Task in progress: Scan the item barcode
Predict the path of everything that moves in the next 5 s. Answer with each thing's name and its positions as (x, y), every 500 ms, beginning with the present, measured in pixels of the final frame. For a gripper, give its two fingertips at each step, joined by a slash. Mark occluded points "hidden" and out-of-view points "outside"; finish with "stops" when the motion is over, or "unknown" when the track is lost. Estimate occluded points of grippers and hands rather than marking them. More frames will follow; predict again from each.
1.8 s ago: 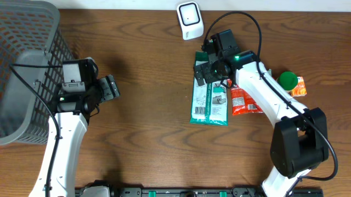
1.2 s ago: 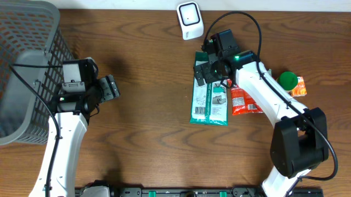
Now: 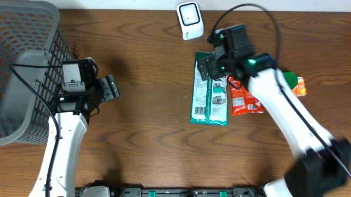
robot's right gripper: (198, 68)/(223, 60) (216, 53)/(248, 41) (252, 58)/(294, 45) (303, 112)/outside (289, 122)/(332, 123) (289, 108)/(334, 109) (263, 106)/(297, 104) (257, 112)/(287, 111) stops

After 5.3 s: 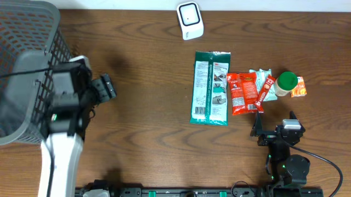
robot's left gripper: (86, 87)/(110, 79) (59, 98)/(90, 92) (53, 147)/(86, 143) (48, 124)/(82, 123) (63, 105)/(95, 108) (83, 103)/(109, 103) (95, 112)/(118, 110) (96, 110)/(121, 112) (95, 108)/(121, 110) (95, 110)/(120, 111) (92, 112)/(117, 111)

